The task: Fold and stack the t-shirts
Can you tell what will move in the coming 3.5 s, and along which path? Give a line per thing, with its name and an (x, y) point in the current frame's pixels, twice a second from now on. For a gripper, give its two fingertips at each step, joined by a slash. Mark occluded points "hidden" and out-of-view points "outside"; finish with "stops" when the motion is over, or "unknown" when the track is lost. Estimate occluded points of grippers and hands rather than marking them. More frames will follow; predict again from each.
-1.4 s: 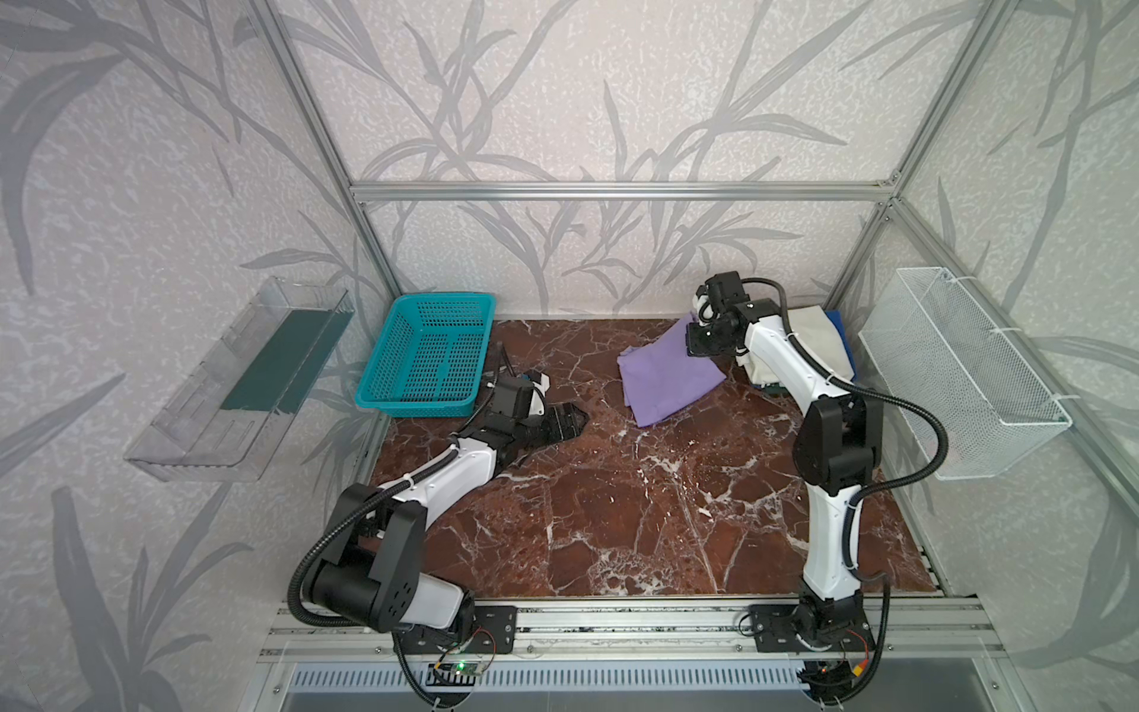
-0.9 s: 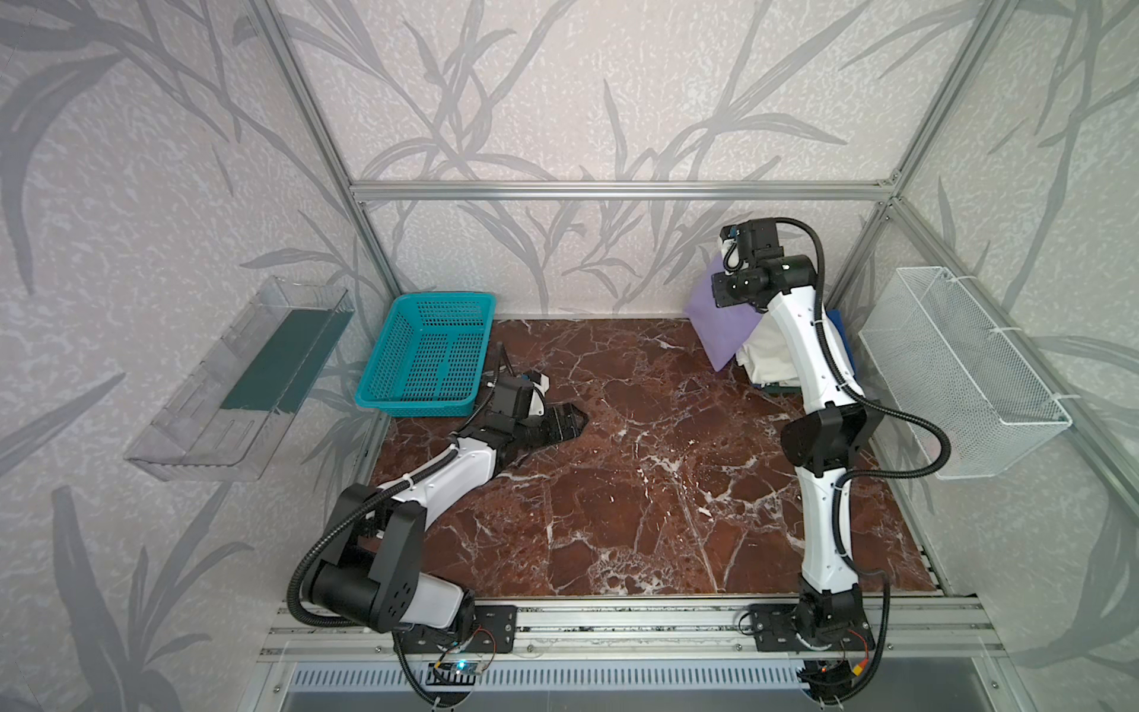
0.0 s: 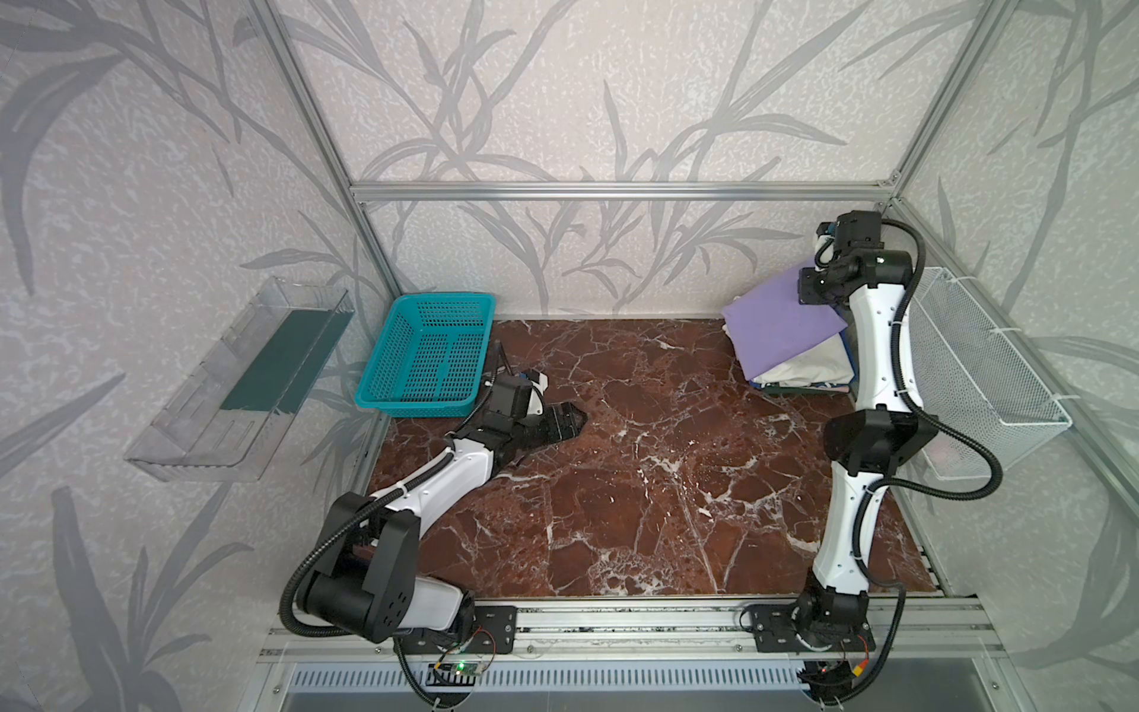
folded purple t-shirt: (783, 322) (790, 329) (787, 342) stops
robot's left gripper: (556, 429)/(587, 418) (556, 428)/(587, 417) (554, 426)/(586, 415) (538, 423)/(576, 412) (457, 412)/(502, 394) (431, 433)/(477, 419) (437, 424)/(480, 413) (440, 419)/(484, 409)
robot's right gripper: (808, 290)/(811, 290) (828, 300)/(832, 300) (823, 302)/(862, 302) (774, 299)/(821, 303) (763, 348)/(812, 356) (771, 417)/(819, 426) (753, 423)/(799, 427) (738, 409)/(782, 409)

